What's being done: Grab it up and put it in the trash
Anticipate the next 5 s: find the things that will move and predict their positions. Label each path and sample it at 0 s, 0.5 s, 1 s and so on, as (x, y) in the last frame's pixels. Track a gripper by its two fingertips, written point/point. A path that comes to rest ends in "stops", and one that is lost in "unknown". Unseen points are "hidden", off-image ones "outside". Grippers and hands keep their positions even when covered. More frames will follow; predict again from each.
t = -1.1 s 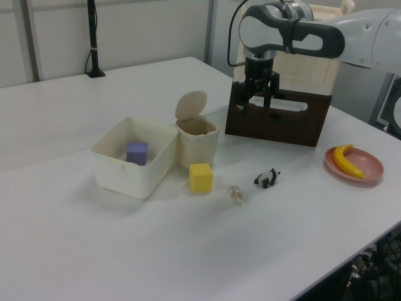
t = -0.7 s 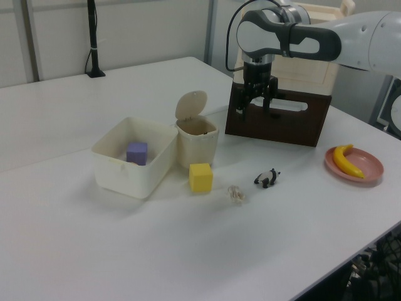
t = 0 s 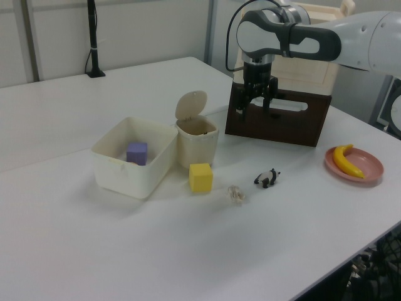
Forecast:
crumpled paper ball: (236, 194) (236, 194) (236, 194) (236, 194) (236, 194) (236, 194) (236, 194) (236, 194) (235, 192) (228, 154) (213, 124)
gripper: (265, 112)/(243, 119) (264, 112)/(242, 120) (264, 112)/(242, 120) (264, 112)/(242, 120) (264, 111)/(243, 120) (260, 121)/(240, 130) (248, 149)/(230, 161) (244, 173)/(229, 186) (238, 194)/(226, 207) (229, 162)/(226, 165) (213, 100)/(209, 102)

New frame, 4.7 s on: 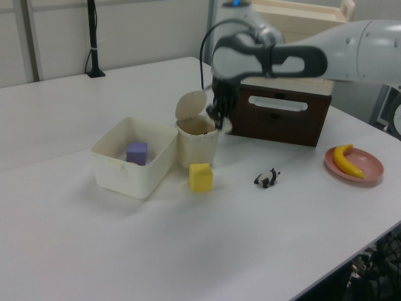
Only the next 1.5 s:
crumpled paper ball: (224, 124) (205, 124) hidden hidden
gripper: (222, 127)/(219, 130) (210, 107)/(200, 110) (215, 104)/(191, 111) (243, 119)/(219, 127)

